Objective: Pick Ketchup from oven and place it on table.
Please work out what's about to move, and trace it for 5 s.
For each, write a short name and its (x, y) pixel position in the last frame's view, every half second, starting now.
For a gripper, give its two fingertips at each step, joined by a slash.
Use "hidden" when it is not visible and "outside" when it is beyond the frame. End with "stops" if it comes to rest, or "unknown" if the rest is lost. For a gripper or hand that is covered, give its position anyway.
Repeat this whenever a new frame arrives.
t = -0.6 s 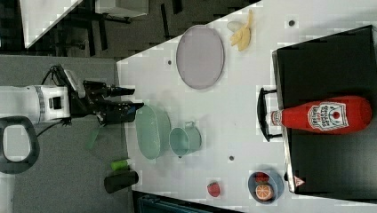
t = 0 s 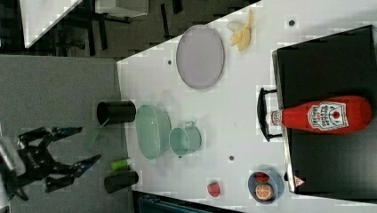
red plush ketchup bottle: (324, 115) (324, 115) (324, 115) (324, 115) (324, 115) (290, 107) (224, 90) (173, 84) (184, 96) (208, 104) (232, 111)
black robot gripper: (82, 128)/(101, 155) (150, 121)/(164, 154) (208, 113)/(218, 151) (252, 105)/(258, 144) (296, 96)/(299, 136) (282, 88)/(288, 125) (216, 79)/(229, 110) (165, 79)/(183, 103) (177, 91)/(191, 112) (202, 99)/(212, 118) (226, 107)/(233, 125)

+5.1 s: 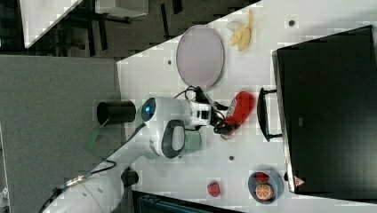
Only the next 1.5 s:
red plush ketchup bottle: (238, 112) (227, 104) (229, 105) (230, 106)
black robot gripper: (232, 109)/(239, 127) (176, 75)/(195, 94) (156, 85)/(171, 108) (135, 96)/(148, 121)

